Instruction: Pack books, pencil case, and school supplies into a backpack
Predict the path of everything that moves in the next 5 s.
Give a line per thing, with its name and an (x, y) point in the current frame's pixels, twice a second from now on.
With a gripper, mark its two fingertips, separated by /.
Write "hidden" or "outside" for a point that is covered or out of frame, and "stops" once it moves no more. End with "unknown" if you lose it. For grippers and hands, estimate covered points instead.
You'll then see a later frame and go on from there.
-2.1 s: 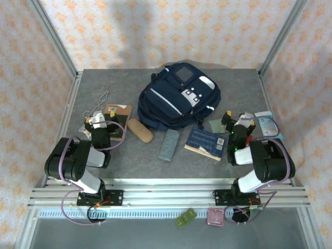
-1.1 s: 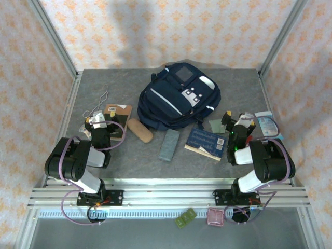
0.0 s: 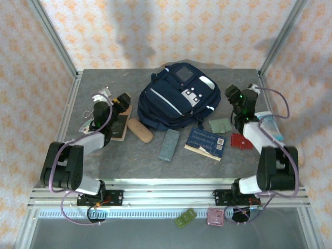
navy blue backpack: (178, 96) (178, 96) (180, 95) (188, 92) (190, 92) (189, 92) (188, 90) (186, 89) stops
left gripper: (120, 100)/(128, 95) (164, 114)/(167, 118) (166, 112)/(168, 115) (166, 103)/(168, 106) (171, 105)/(173, 110) (183, 113)/(184, 118) (193, 114)/(194, 119) (193, 111)/(194, 116) (189, 110)/(189, 114) (191, 109)/(191, 114) (195, 107)/(195, 113)
right gripper: (227, 93)/(233, 87) (208, 103)/(212, 98) (210, 101)/(212, 99) (210, 100)/(211, 98) (211, 100)/(212, 98) (212, 98)/(212, 95) (210, 96)/(211, 94) (208, 96)/(208, 94) stops

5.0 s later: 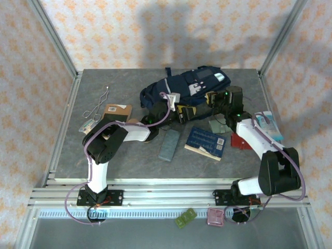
left gripper: (195, 107)/(195, 113) (196, 107)/(196, 113) (197, 106)/(197, 112) (187, 107)/(187, 112) (186, 106)/(185, 111) (187, 106)/(187, 110) (189, 107)/(189, 112) (186, 110)/(186, 114) (182, 113)/(181, 116) (178, 116)/(177, 119) (173, 115)/(173, 119)
right gripper: (205, 96)/(206, 94) (205, 96)/(205, 94) (205, 95)/(205, 93) (204, 95)/(204, 93) (204, 95)/(204, 93) (203, 94)/(204, 92) (203, 94)/(204, 92) (205, 96)/(205, 93) (208, 98)/(208, 96) (210, 101)/(211, 99) (207, 107)/(207, 104)

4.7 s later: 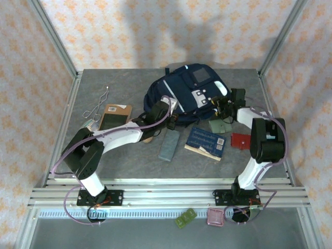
navy blue backpack: (187, 94) (187, 94) (187, 94) (187, 94) (187, 94) (187, 94) (189, 94) (190, 93) (191, 93) (192, 95) (193, 96)
left gripper: (176, 117)/(175, 120) (171, 115)/(171, 119) (167, 112)/(168, 117) (166, 112)/(167, 117) (170, 116)/(171, 120) (173, 118)/(173, 122) (168, 117)/(168, 120) (163, 115)/(162, 119) (165, 116)/(164, 120) (171, 118)/(170, 121) (174, 120)/(173, 124)
right gripper: (212, 102)/(212, 100) (204, 111)/(203, 107) (197, 120)/(194, 114) (192, 122)/(189, 116) (191, 116)/(189, 112) (191, 111)/(190, 109) (192, 109)/(191, 107) (194, 108)/(193, 106) (197, 110)/(196, 108) (206, 115)/(201, 106) (200, 121)/(196, 111)

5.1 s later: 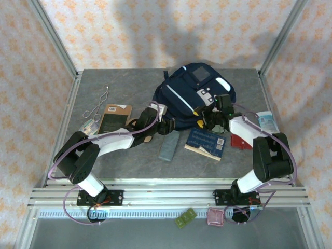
left gripper: (174, 120)/(174, 125) (175, 121)/(175, 125) (177, 120)/(177, 124) (176, 121)/(175, 125) (174, 123)/(173, 126) (173, 122)/(171, 126) (166, 120)/(165, 123) (167, 118)/(166, 122) (169, 122)/(168, 125) stops
right gripper: (198, 122)/(194, 113) (191, 127)/(188, 119) (188, 120)/(187, 118) (188, 119)/(187, 117) (188, 118)/(187, 116) (188, 118)/(187, 116) (192, 117)/(191, 115) (195, 116)/(194, 114) stops

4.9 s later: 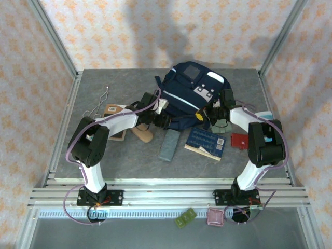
navy blue backpack: (192, 95) (192, 95) (187, 96) (178, 96) (170, 97) (168, 97) (167, 97) (169, 96) (171, 95) (175, 95) (175, 95)
left gripper: (170, 120)/(169, 123) (171, 121)/(169, 124) (171, 122)/(170, 125) (171, 123)/(170, 126) (172, 124)/(171, 127) (174, 124)/(173, 127) (176, 123)/(175, 126) (167, 121)/(166, 124) (161, 119)/(160, 122) (176, 120)/(175, 123) (179, 120)/(178, 123)
right gripper: (197, 116)/(196, 114) (197, 117)/(196, 114) (198, 114)/(196, 111) (199, 109)/(196, 104) (200, 104)/(197, 97) (195, 109)/(192, 104) (187, 116)/(185, 114) (190, 114)/(189, 112) (197, 106)/(196, 104) (207, 108)/(203, 102) (199, 119)/(193, 111)

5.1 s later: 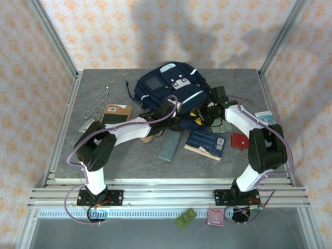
brown and black book: (114, 122) (114, 122) (114, 122) (114, 122) (114, 122) (115, 122) (116, 123) (117, 123) (119, 124) stops
tan glasses case: (140, 131) (140, 131) (140, 131) (140, 131) (140, 131) (141, 131) (141, 131) (142, 131) (145, 130) (153, 129) (156, 129)
left gripper: (179, 120)/(178, 123) (174, 121)/(173, 124) (163, 118)/(162, 121) (154, 110)/(153, 114) (151, 106)/(151, 112) (142, 105)/(143, 114) (131, 108)/(132, 116) (119, 111)/(121, 118) (119, 116)/(120, 122) (120, 119)/(121, 125) (120, 121)/(121, 127)
right gripper: (196, 121)/(190, 113) (192, 121)/(189, 117) (189, 121)/(188, 119) (187, 119)/(186, 117) (191, 112)/(187, 106) (182, 110)/(176, 103) (162, 113)/(158, 106) (141, 117)/(139, 110) (132, 123)/(130, 117) (131, 125)/(130, 120) (133, 123)/(132, 119)

